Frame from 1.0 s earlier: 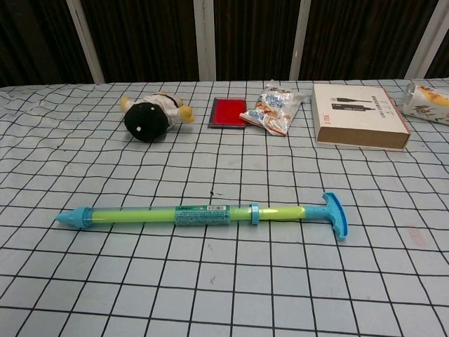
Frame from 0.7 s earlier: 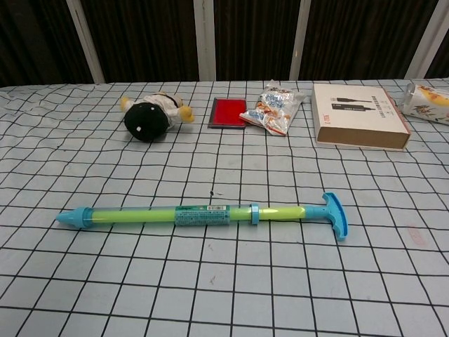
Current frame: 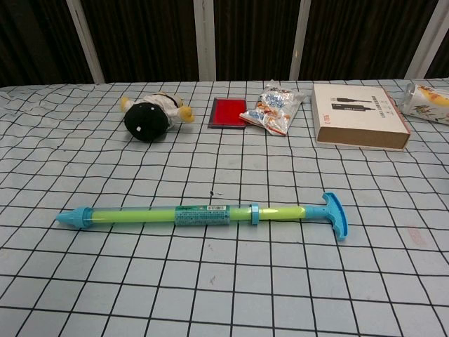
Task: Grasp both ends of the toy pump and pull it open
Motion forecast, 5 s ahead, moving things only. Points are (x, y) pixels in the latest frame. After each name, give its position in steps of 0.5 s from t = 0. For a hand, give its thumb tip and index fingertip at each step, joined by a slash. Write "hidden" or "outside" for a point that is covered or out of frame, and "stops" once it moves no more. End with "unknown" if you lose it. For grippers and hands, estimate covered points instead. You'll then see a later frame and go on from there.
green and blue toy pump: (203, 215) (203, 215) (203, 215) (203, 215) (203, 216) (206, 216) (232, 190) (244, 184) (254, 180) (255, 180) (261, 178)
left robot hand: outside outside outside outside outside outside outside (13, 166)/(45, 105) (81, 176)/(100, 144) (127, 182)/(138, 159) (140, 188)/(148, 168)
right robot hand: outside (443, 192)/(416, 146) (344, 219)/(327, 184) (320, 225)/(310, 199) (314, 227)/(309, 208) (312, 227)/(311, 211) (330, 198)/(329, 184) (340, 194)/(340, 180) (349, 190)/(348, 177) (351, 190)/(349, 176) (356, 187)/(355, 173)

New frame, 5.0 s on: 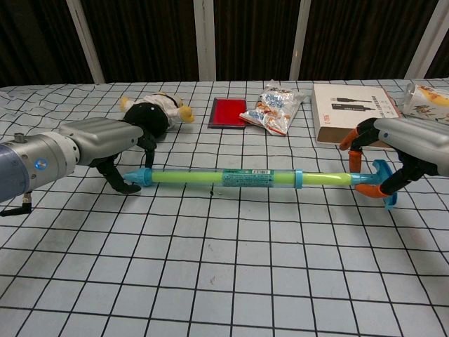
green and blue toy pump: (261, 178) (265, 179) (261, 173) (247, 161) (245, 162) (246, 166) (250, 167) (254, 167) (259, 171) (272, 186) (277, 192)
left robot hand: (140, 188)/(148, 168) (146, 187)/(151, 170) (138, 187)/(142, 168) (104, 177)/(109, 157) (80, 176)/(86, 156) (60, 183)/(68, 163) (58, 185)/(65, 165) (56, 183)/(63, 163) (52, 186)/(63, 160) (29, 193)/(61, 134) outside
right robot hand: (356, 187)/(355, 173) (359, 188)/(358, 175) (366, 177)/(368, 163) (377, 164)/(381, 150) (398, 166)/(404, 152) (417, 167)/(423, 153) (429, 167)/(435, 154) (440, 167)/(444, 154) (445, 168)/(448, 154) outside outside

